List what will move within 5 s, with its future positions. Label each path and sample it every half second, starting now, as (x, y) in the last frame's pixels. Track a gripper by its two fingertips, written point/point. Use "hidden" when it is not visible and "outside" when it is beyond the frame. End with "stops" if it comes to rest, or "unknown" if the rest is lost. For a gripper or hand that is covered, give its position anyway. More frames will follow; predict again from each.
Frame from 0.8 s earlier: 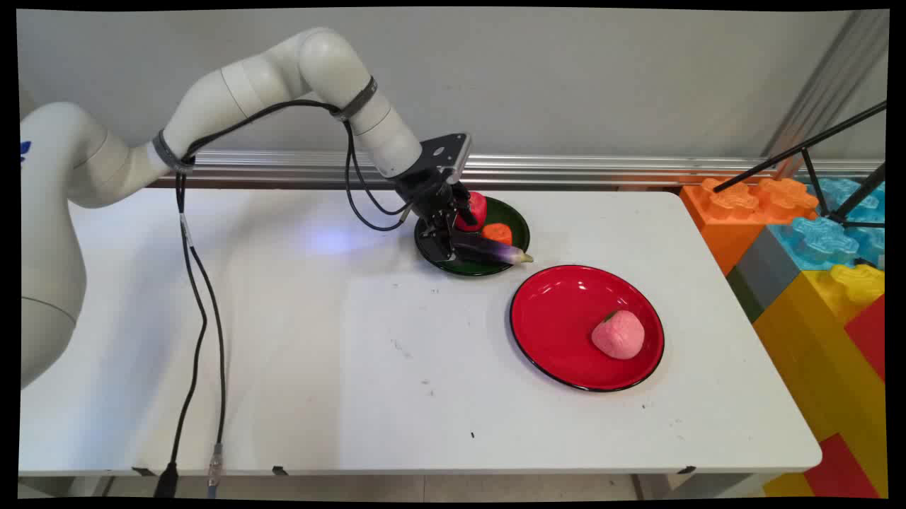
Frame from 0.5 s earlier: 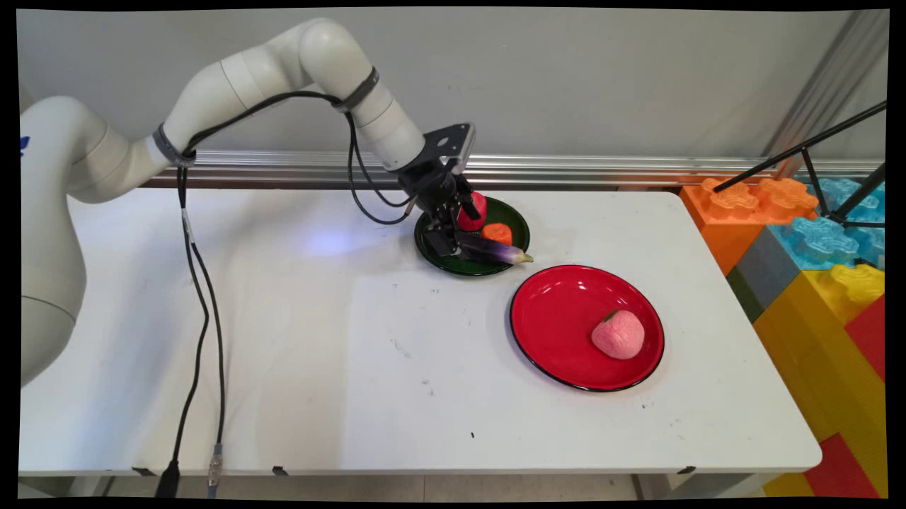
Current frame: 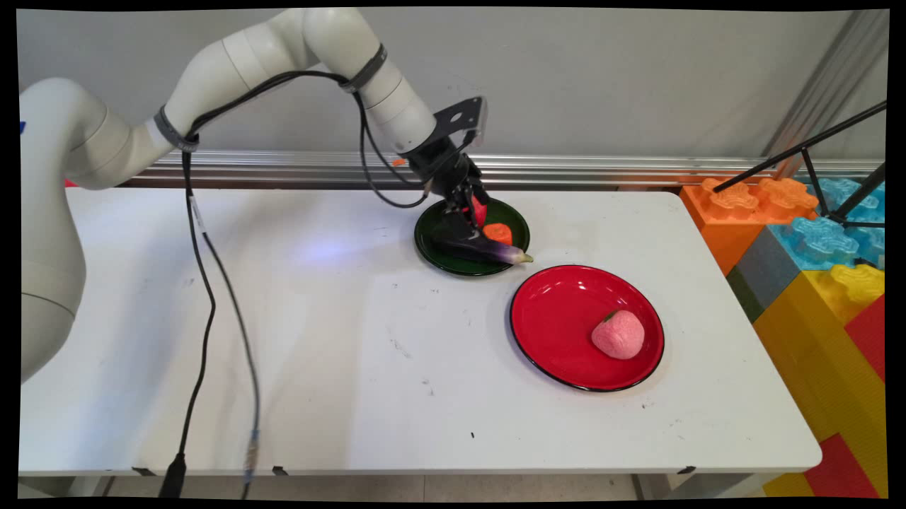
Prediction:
small orange fruit: (497, 236) (497, 236) (497, 236) (497, 236) (497, 236) (497, 236) (498, 237) (499, 238) (504, 232) (519, 210) (527, 200)
black robot gripper: (473, 233)/(486, 202) (496, 233)/(492, 215) (506, 225)/(489, 217) (513, 224)/(483, 217) (518, 230)/(482, 222) (517, 235)/(482, 226) (516, 236)/(487, 230) (516, 235)/(491, 230) (522, 227)/(497, 225) (537, 203)/(512, 202) (544, 193)/(518, 191)

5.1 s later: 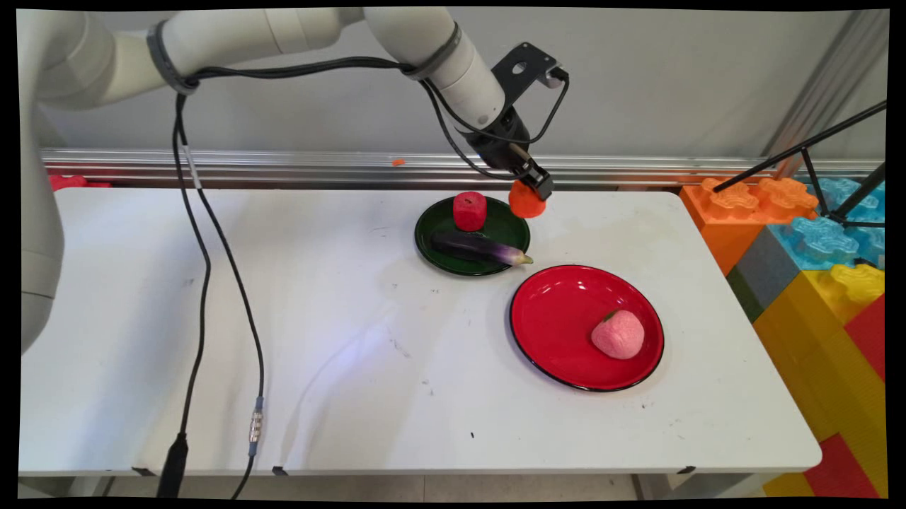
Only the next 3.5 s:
small orange fruit: (528, 198) (516, 225) (504, 252) (478, 281) (461, 298) (461, 305) (466, 308) (469, 310)
black robot gripper: (545, 191)/(520, 189) (534, 219)/(508, 215) (524, 246)/(497, 241) (496, 277)/(471, 271) (476, 298)/(455, 288) (473, 306)/(456, 293) (477, 310)/(461, 295) (478, 312)/(464, 297)

